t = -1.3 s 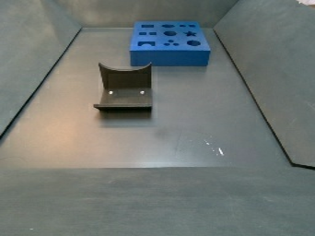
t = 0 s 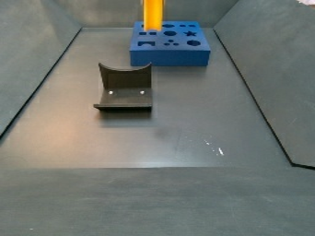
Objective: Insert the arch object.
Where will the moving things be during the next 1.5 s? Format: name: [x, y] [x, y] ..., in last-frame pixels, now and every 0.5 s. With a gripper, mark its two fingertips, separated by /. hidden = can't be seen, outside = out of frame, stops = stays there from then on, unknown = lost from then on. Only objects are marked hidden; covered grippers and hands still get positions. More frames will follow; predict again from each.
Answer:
yellow arch peg: [153, 12] [149, 21] [146, 31] [146, 40]
robot gripper: [143, 9]/[164, 9] [139, 19]/[160, 19] [136, 29]/[157, 29] [136, 38]/[157, 38]

